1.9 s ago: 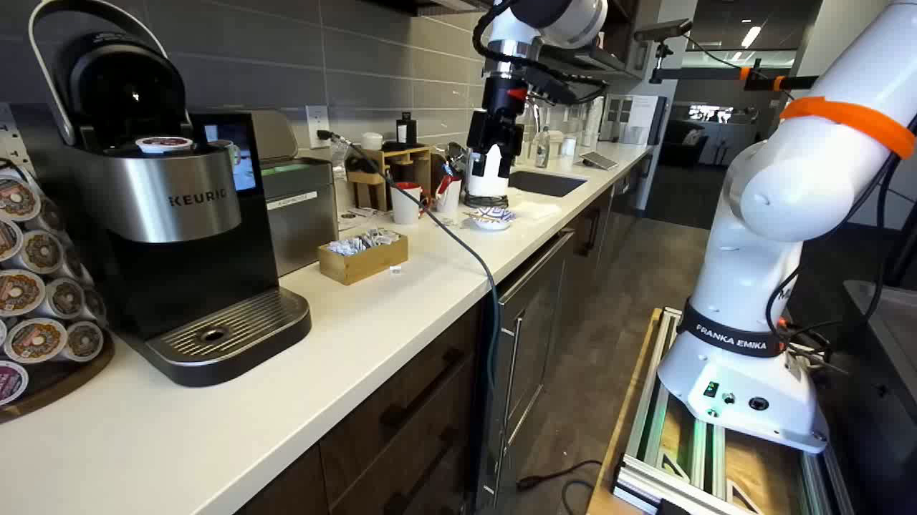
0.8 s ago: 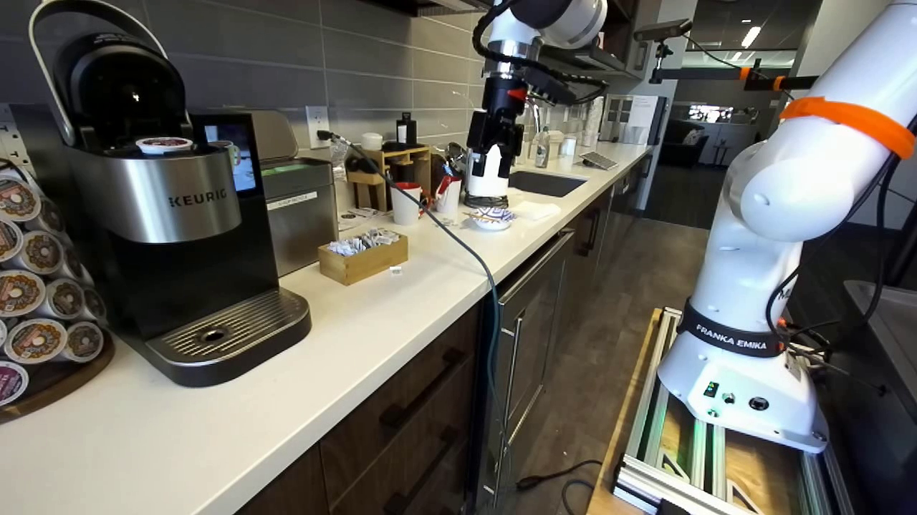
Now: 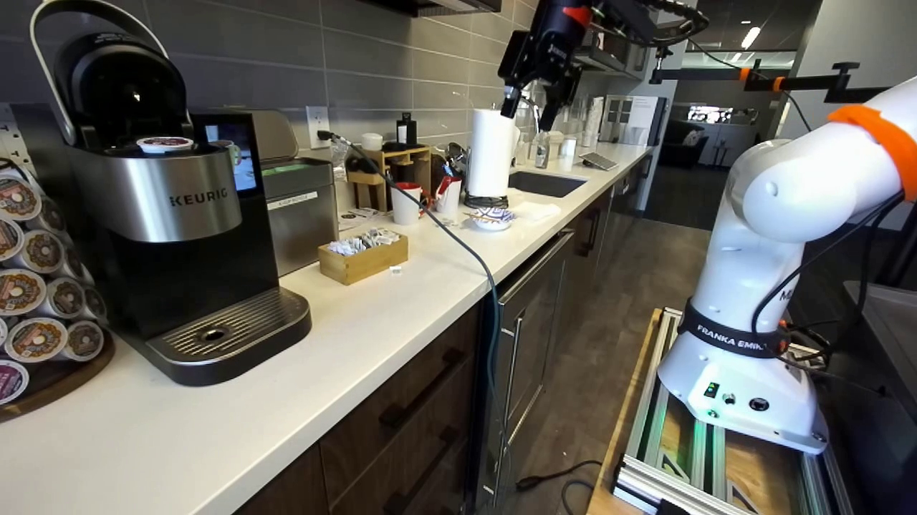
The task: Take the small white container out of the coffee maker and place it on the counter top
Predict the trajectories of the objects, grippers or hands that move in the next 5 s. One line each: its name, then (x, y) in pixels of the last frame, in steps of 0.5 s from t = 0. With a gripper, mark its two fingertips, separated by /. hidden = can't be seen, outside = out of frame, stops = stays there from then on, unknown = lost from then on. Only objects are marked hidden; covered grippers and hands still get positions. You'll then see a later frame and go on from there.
gripper: (540, 131)/(506, 121) (540, 137)/(506, 127) (520, 129)/(487, 119) (425, 98)/(389, 90) (335, 70)/(277, 55) (302, 61)/(230, 39) (297, 60)/(209, 42) (258, 50)/(160, 48) (200, 108)/(91, 116) (189, 100)/(77, 103) (209, 93)/(118, 94)

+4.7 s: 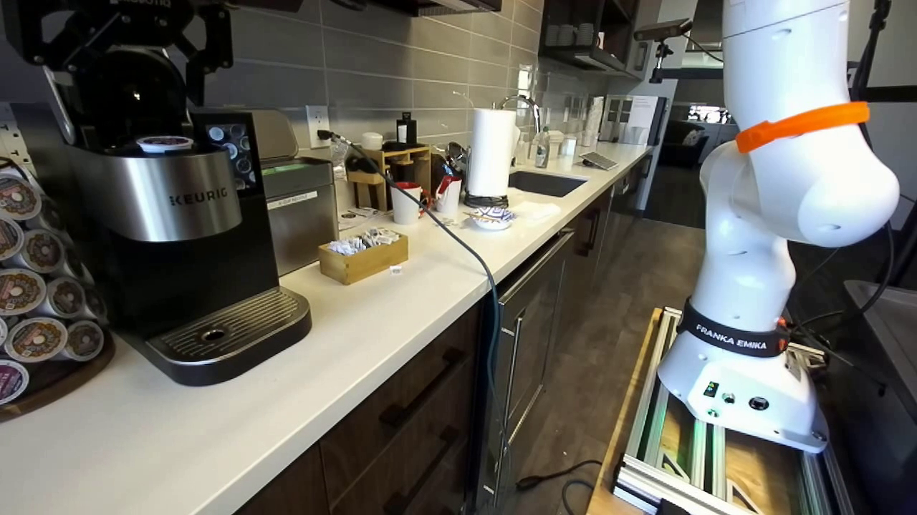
gripper: (190, 95)/(85, 100) (235, 100)/(152, 102) (250, 95)/(160, 92) (244, 116)/(151, 110) (226, 122)/(132, 117) (225, 120)/(131, 115) (221, 125)/(128, 123) (203, 121)/(111, 121) (200, 128)/(113, 132) (197, 133)/(122, 135) (191, 139)/(134, 140)

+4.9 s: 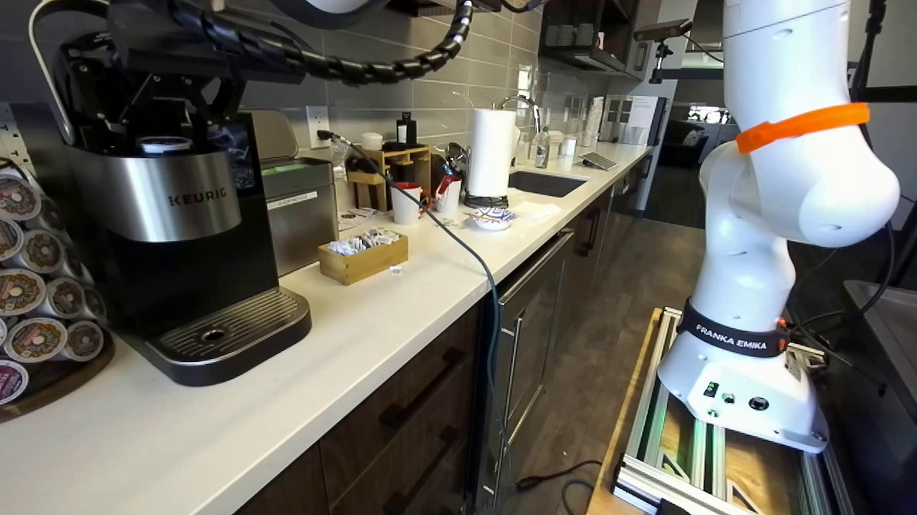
small white coffee pod: (166, 159) (156, 132) (155, 103) (233, 73) (357, 92) (368, 101) (383, 138) (434, 204) (478, 242) (481, 251) (478, 254)
gripper: (194, 140)/(129, 142) (186, 134)/(134, 134) (166, 78)/(106, 71) (262, 56)/(213, 51) (380, 82)/(346, 81) (380, 81)/(345, 80) (393, 125)/(360, 124) (450, 195)/(422, 198) (491, 231)/(465, 234) (495, 243)/(469, 243) (491, 243)/(466, 241)

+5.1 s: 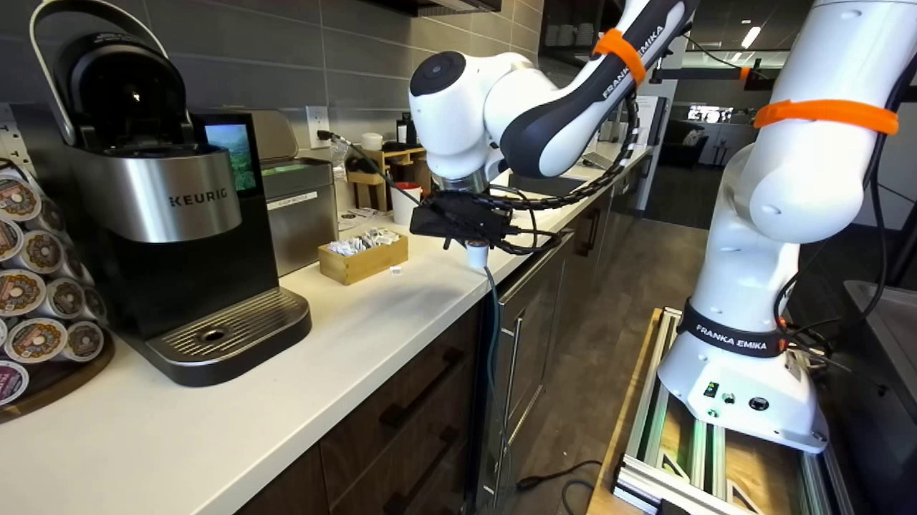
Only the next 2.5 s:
small white coffee pod: (477, 255) (463, 261) (449, 268) (440, 274) stops
gripper: (490, 243)/(465, 241) (478, 251)/(456, 245) (461, 258)/(440, 251) (454, 266)/(427, 259) (451, 249)/(411, 241) (451, 202)/(405, 194)

